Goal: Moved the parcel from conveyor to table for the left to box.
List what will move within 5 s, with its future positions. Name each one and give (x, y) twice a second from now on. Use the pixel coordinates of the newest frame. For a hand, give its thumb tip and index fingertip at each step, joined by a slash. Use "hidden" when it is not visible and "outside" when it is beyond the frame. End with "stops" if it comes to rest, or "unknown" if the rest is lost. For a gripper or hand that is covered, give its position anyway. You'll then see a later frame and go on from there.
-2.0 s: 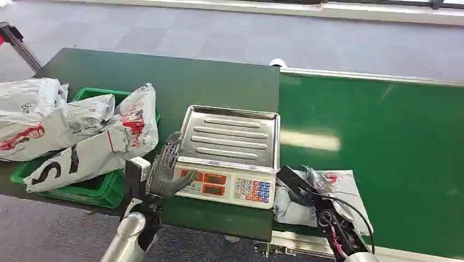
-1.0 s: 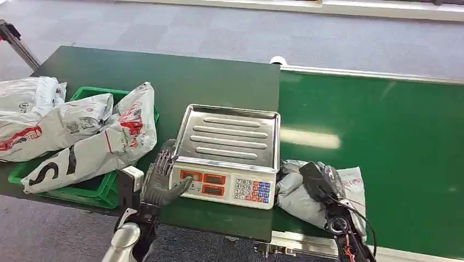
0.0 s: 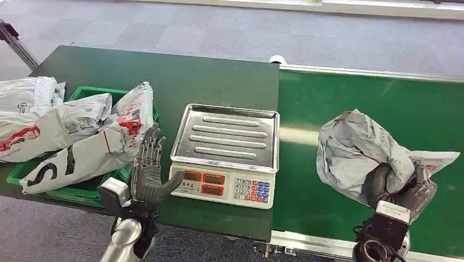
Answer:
grey plastic parcel with red print: (370, 159) (339, 124) (285, 121) (261, 131) (252, 135) (244, 139) (238, 142) (235, 143) stops
left robot hand: (181, 173)/(162, 135) (187, 174)/(170, 132) (194, 173)/(180, 129) (198, 171)/(185, 128) (200, 170)/(188, 127) (203, 168)/(192, 126) (205, 165)/(193, 124) (204, 164)/(192, 124) (202, 164)/(189, 126) (199, 168)/(185, 132) (195, 172)/(181, 138)
right robot hand: (386, 166)/(410, 164) (336, 127)/(355, 110) (271, 125)/(274, 107) (242, 138)/(237, 123) (232, 144)/(226, 128) (224, 154)/(215, 137) (215, 166)/(201, 146) (219, 165)/(211, 134) (238, 158)/(245, 115) (273, 161)/(297, 122) (309, 165)/(349, 130)

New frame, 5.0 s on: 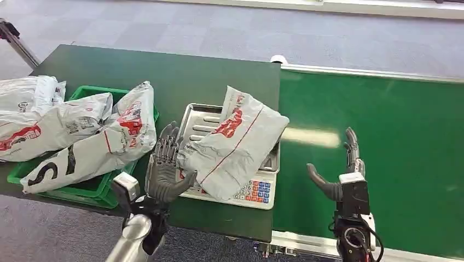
grey plastic parcel with red print: (233, 143) (233, 143) (233, 143) (233, 143) (237, 143) (237, 143) (235, 141) (231, 134) (226, 127) (151, 91) (88, 92)
left robot hand: (195, 172)/(181, 138) (204, 166)/(200, 128) (213, 159)/(219, 119) (229, 158)/(247, 119) (235, 164)/(254, 138) (240, 165)/(253, 147) (237, 163)/(244, 145) (224, 163)/(231, 139) (211, 162)/(217, 134) (153, 124)/(144, 97) (91, 100)/(72, 85)
right robot hand: (309, 165)/(349, 130) (307, 173)/(347, 138) (306, 182)/(344, 146) (308, 185)/(347, 151) (310, 186)/(349, 152) (311, 187)/(350, 153) (312, 189)/(352, 154) (315, 189)/(356, 156) (318, 190)/(360, 158) (321, 191)/(365, 159) (325, 193)/(371, 161)

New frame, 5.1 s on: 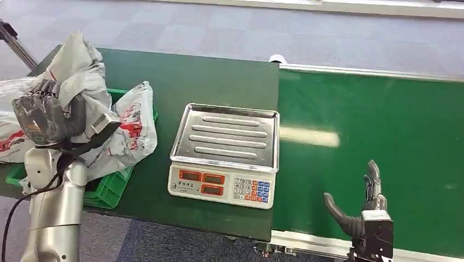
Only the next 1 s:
grey plastic parcel with red print: (78, 95) (79, 110) (80, 126)
left robot hand: (79, 96)/(58, 85) (77, 101)/(42, 78) (75, 106)/(27, 72)

